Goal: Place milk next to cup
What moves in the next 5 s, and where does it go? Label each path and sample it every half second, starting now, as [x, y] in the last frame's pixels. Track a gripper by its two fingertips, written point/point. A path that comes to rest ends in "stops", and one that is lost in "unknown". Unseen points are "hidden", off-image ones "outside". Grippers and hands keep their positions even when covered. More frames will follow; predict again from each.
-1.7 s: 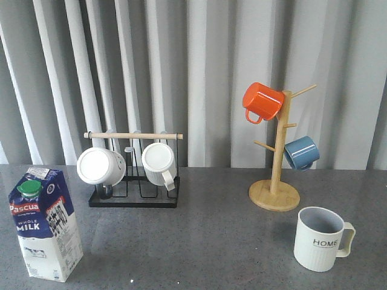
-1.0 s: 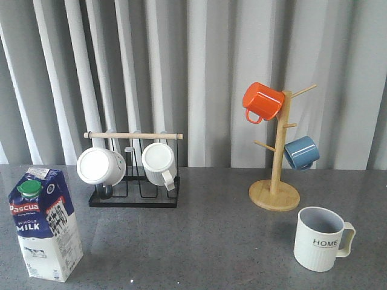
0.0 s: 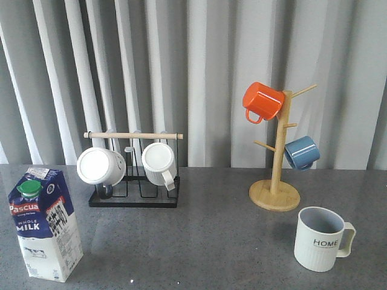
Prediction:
white HOME mug: [323, 239] [323, 239] [323, 239] [323, 239] [323, 239] [323, 239] [323, 239] [321, 238] [289, 234] [227, 235] [208, 244]
robot's right gripper: outside outside outside outside outside [365, 271]/outside [353, 249]/[379, 245] [347, 242]/[368, 240] [309, 230]/[310, 230] [246, 234]/[248, 234] [234, 241]/[236, 241]

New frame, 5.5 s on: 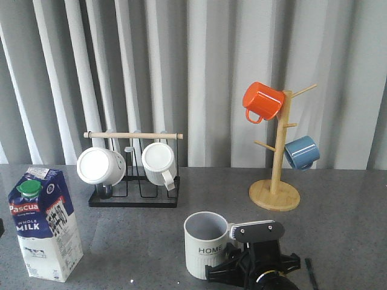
blue and white milk carton: [47, 224] [47, 224] [47, 224] [47, 224] [47, 224] [47, 224] [47, 224] [47, 224] [47, 224] [47, 223] [41, 203]
robot's left gripper: outside outside outside outside outside outside/[12, 203] outside/[41, 170] [10, 192]/[51, 193] [25, 211]/[61, 211] [37, 210]/[57, 210] [25, 200]/[47, 195]
robot's right gripper: [229, 253]/[243, 251] [262, 232]/[277, 227] outside outside stops

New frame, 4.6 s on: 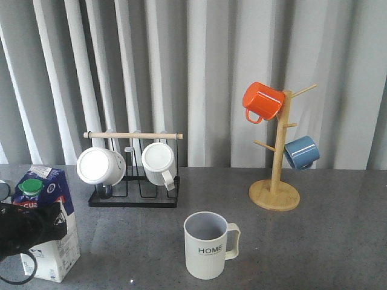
blue and white milk carton: [47, 223] [39, 197] [108, 200] [146, 213] [153, 221] stops
robot's left gripper: [37, 210]/[58, 210] [24, 186]/[47, 181] [99, 189]/[124, 186] [144, 202]/[167, 200] [145, 212]/[167, 210] [147, 211]/[168, 209] [145, 210]/[167, 208] [145, 213]/[167, 210] [131, 200]/[171, 197] [112, 111]/[128, 109] [102, 70]/[102, 70]

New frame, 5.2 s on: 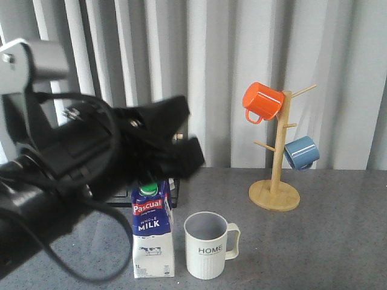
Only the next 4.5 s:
robot's left gripper: [178, 107]/[178, 107] [33, 253]/[33, 253] outside outside outside stops

